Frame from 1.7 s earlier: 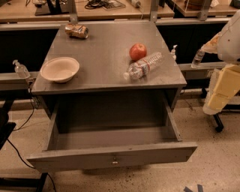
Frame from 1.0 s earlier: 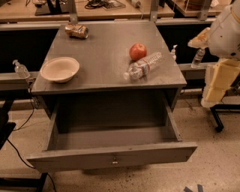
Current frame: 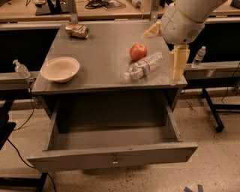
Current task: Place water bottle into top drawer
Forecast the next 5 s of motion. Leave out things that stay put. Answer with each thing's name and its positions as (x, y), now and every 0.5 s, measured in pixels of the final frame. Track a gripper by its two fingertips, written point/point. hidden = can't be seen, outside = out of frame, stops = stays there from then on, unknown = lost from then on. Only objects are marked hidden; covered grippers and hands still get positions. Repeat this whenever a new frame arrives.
clear plastic water bottle with red-edged label: (144, 66) (144, 66) (144, 66) (144, 66) (144, 66) (144, 66) (144, 66) (143, 67) (141, 68) (139, 65) (141, 56)
robot gripper with yellow fingers: (143, 36)/(174, 83) (137, 30)/(177, 67) (137, 31)/(176, 58) (140, 34)/(176, 54) (146, 37)/(178, 58) (150, 40)/(179, 63) (150, 46)/(175, 68) (149, 52)/(168, 70) (147, 56)/(160, 71) (145, 54)/(159, 68) (150, 46)/(164, 62)

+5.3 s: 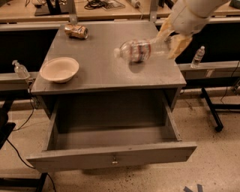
clear plastic water bottle with red-edged label: (144, 49) (153, 49) (152, 59) (149, 74) (140, 99) (133, 108) (125, 118) (123, 124) (123, 126) (126, 131) (130, 136)
robot gripper with yellow fingers: (156, 40)/(169, 58) (171, 43)/(177, 64) (169, 53)/(174, 75) (166, 70)/(170, 90) (157, 97)/(160, 114) (150, 105)/(153, 122) (141, 114)/(145, 131) (140, 119)/(144, 137) (140, 121)/(144, 139) (139, 116)/(146, 142) (138, 111)/(147, 145)

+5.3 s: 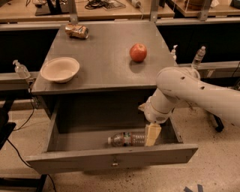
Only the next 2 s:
robot gripper with yellow fingers: (138, 108)/(148, 147) (141, 109)/(150, 147) (150, 105)/(160, 148) (162, 99)/(173, 150) (174, 93)/(187, 152)

